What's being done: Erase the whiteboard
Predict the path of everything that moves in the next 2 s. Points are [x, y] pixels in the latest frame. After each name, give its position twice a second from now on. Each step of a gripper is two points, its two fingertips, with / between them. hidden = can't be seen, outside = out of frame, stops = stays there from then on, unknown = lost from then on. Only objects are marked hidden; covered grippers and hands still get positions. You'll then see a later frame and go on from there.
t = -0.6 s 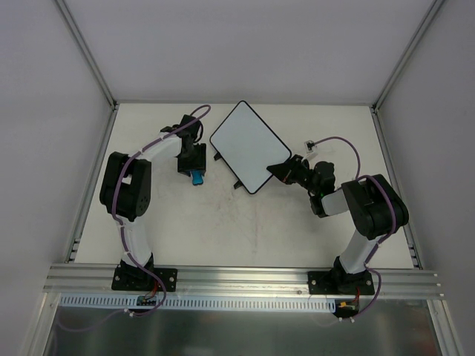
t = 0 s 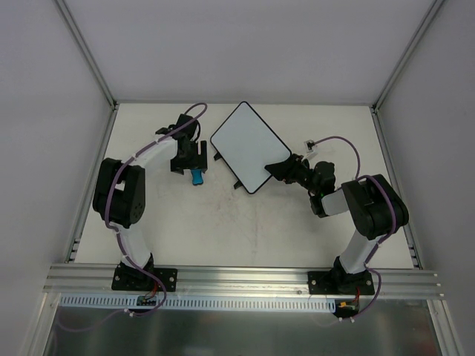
left gripper: [182, 174]/[205, 171] [176, 173]/[204, 168] [167, 163]/[199, 155] [148, 153]/[187, 142] [138, 155]/[178, 145]
right gripper: [265, 167]/[276, 178] [264, 166]/[279, 180] [283, 163]/[292, 181] [299, 171]/[311, 180] [303, 175]/[315, 182]

